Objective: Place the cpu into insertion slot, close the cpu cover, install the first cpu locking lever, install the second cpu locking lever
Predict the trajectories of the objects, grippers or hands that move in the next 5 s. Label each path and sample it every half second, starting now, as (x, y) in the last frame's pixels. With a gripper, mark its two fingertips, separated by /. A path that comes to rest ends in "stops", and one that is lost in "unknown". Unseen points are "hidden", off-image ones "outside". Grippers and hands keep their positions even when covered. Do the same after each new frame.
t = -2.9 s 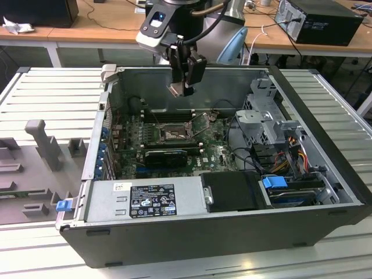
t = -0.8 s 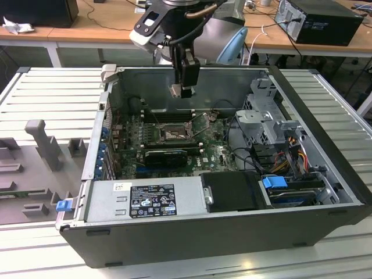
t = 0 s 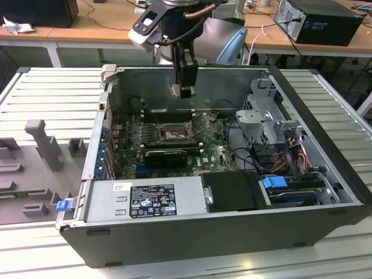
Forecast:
silver cpu chip: (183, 91) (183, 91) (183, 91) (183, 92) (183, 92) (183, 92) (183, 93) (183, 95) (183, 96) (182, 99) (182, 104)
gripper: (185, 98)/(181, 86) (184, 98)/(182, 86) (184, 98)/(182, 86) (183, 99)/(183, 87) (183, 99)/(183, 87) (182, 100)/(184, 88) (182, 100)/(184, 88) (183, 102)/(183, 90) (183, 104)/(182, 92) (184, 106)/(181, 94) (183, 111)/(181, 100)

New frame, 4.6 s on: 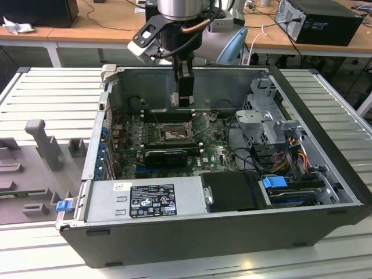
silver cpu chip: (182, 99) (182, 105) (181, 110) (181, 114) (181, 116) (180, 118) (180, 119) stops
gripper: (184, 107)/(181, 95) (183, 112)/(181, 100) (182, 116)/(181, 104) (182, 121)/(180, 109) (182, 122)/(180, 110) (181, 125)/(180, 113) (181, 127)/(180, 115) stops

